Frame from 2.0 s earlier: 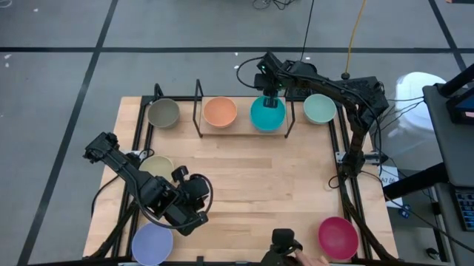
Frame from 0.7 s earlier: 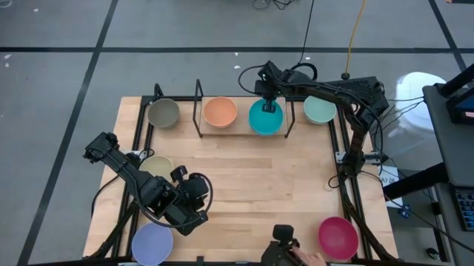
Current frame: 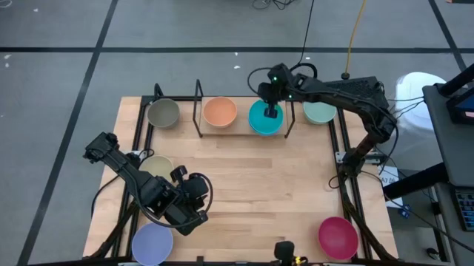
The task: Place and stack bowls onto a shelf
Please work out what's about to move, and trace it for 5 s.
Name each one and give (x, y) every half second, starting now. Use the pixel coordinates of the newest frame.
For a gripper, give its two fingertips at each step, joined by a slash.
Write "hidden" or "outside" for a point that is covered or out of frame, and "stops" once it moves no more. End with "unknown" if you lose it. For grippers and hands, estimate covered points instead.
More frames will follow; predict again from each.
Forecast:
robot's left gripper: (204, 188)/(207, 195) (204, 188)/(207, 195) (204, 188)/(207, 195) (204, 188)/(207, 195) (204, 188)/(207, 195) (204, 188)/(207, 195) (204, 188)/(207, 195) (204, 188)/(207, 195) (202, 186)/(205, 193) (199, 193)/(202, 200) (168, 218)/(172, 224)
robot's right gripper: (260, 96)/(260, 96) (257, 99)/(257, 99) (263, 106)/(263, 106) (262, 116)/(262, 116) (262, 116)/(262, 116) (263, 107)/(263, 107) (260, 104)/(260, 104) (259, 98)/(259, 98) (271, 106)/(271, 106) (296, 110)/(296, 110) (307, 112)/(307, 112)

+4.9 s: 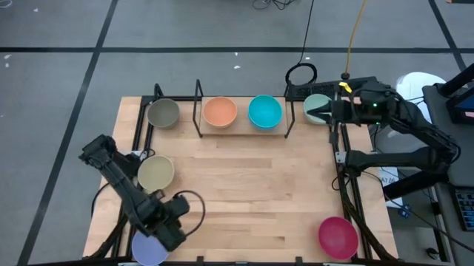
lavender bowl: (152, 244) (152, 244) (152, 244) (152, 244) (152, 244) (152, 244) (150, 229) (164, 182) (180, 135) (197, 93) (213, 80)
robot's left gripper: (173, 216)/(177, 222) (170, 230)/(177, 230) (171, 239)/(178, 239) (172, 239)/(179, 239) (168, 238)/(175, 238) (170, 236)/(174, 237) (171, 232)/(171, 232) (178, 195)/(179, 196) (187, 153)/(187, 154) (204, 105)/(204, 105) (224, 96)/(224, 96)

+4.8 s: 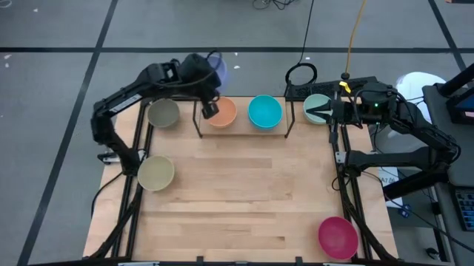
lavender bowl: (210, 75) (218, 90) (220, 99) (220, 102) (219, 103) (219, 104) (213, 110) stops
robot's left gripper: (218, 93)/(218, 93) (226, 107)/(226, 107) (228, 115)/(228, 115) (227, 115)/(227, 116) (228, 116)/(228, 116) (227, 114)/(228, 116) (216, 125)/(218, 128) (224, 119)/(226, 123) (225, 118)/(227, 122) (221, 109)/(222, 113) (212, 103)/(214, 108)
robot's right gripper: (306, 110)/(306, 110) (306, 110)/(306, 110) (306, 110)/(306, 110) (306, 110)/(306, 110) (306, 110)/(306, 110) (306, 110)/(306, 110) (306, 110)/(306, 110) (306, 110)/(306, 110) (306, 110)/(306, 110) (306, 108)/(306, 108) (312, 96)/(312, 96)

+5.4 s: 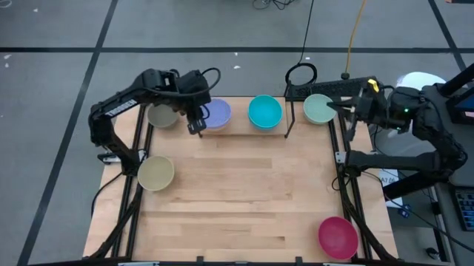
robot's right gripper: (325, 103)/(325, 103) (325, 118)/(325, 118) (317, 116)/(318, 110) (324, 131)/(325, 126) (333, 152)/(333, 148) (339, 181)/(338, 178) (340, 194)/(338, 190) (334, 207)/(332, 203) (330, 218)/(328, 214) (331, 221)/(329, 217) (333, 219)/(332, 217)

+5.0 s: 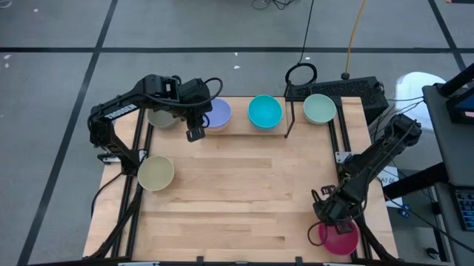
magenta bowl: (338, 234) (330, 230) (298, 197) (274, 155) (267, 117) (267, 105) (267, 107) (267, 108) (267, 109) stops
robot's right gripper: (333, 219)/(332, 217) (321, 214)/(321, 214) (291, 185)/(291, 185) (276, 136)/(276, 136) (268, 95)/(268, 95) (272, 91)/(272, 91) (270, 96)/(270, 96) (271, 99)/(271, 99) (267, 99)/(268, 96) (264, 103)/(264, 96) (270, 89)/(271, 80)

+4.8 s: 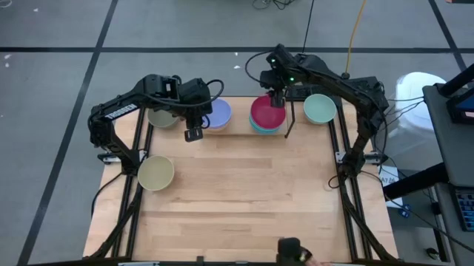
beige bowl: (156, 173) (156, 173) (156, 173) (156, 173) (156, 173) (156, 173) (155, 174) (155, 171) (158, 149) (170, 121) (189, 113)
robot's left gripper: (203, 116)/(203, 121) (200, 118)/(202, 123) (200, 128)/(204, 132) (176, 155)/(181, 157) (170, 167)/(174, 169) (169, 172)/(174, 173) (170, 176)/(174, 176) (171, 175)/(171, 175) (177, 159)/(177, 160) (188, 127)/(188, 128) (212, 102)/(212, 102)
robot's right gripper: (266, 93)/(266, 85) (280, 88)/(281, 78) (300, 96)/(301, 85) (305, 104)/(305, 92) stops

